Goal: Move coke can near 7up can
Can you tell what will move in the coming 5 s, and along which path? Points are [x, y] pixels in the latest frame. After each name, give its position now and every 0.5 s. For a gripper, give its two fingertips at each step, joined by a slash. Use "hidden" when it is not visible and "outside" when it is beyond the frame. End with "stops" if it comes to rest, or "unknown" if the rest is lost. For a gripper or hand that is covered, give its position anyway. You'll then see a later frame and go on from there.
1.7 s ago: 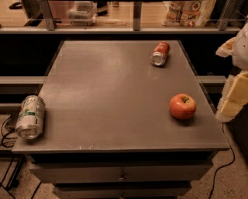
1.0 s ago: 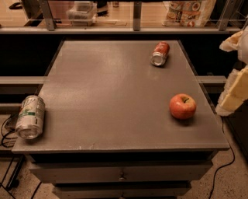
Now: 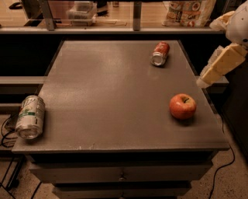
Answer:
robot gripper: [199, 84]/[210, 26] [187, 78]/[204, 26] [176, 72]/[198, 26] [165, 68]/[188, 31] [162, 67]/[184, 35] [159, 65]/[182, 37] [154, 62]/[177, 37] [149, 60]/[172, 38] [149, 61]/[167, 42] [150, 62]/[163, 45] [149, 60]/[161, 44]

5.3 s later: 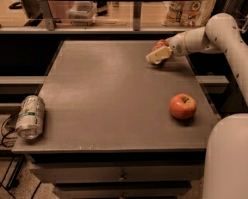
red coke can: [159, 52] [157, 48] [152, 45] [146, 44] [129, 47] [112, 53] [105, 57] [88, 66] [76, 76] [66, 86] [59, 94]
robot gripper: [148, 59]/[160, 42] [146, 54]/[157, 38] [142, 51]/[152, 35] [136, 50]/[146, 32] [121, 54]/[127, 35] [105, 62]/[109, 40] [99, 66]/[101, 44] [84, 77]/[83, 52] [73, 88]/[71, 60] [64, 99]/[61, 69] [56, 108]/[55, 75]

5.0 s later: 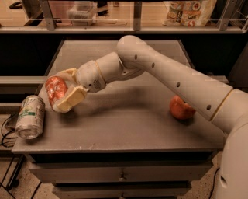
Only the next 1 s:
red coke can: [59, 94] [57, 99] [58, 105]
robot gripper: [56, 108]/[55, 75] [55, 114]/[52, 79] [58, 122]/[54, 79]

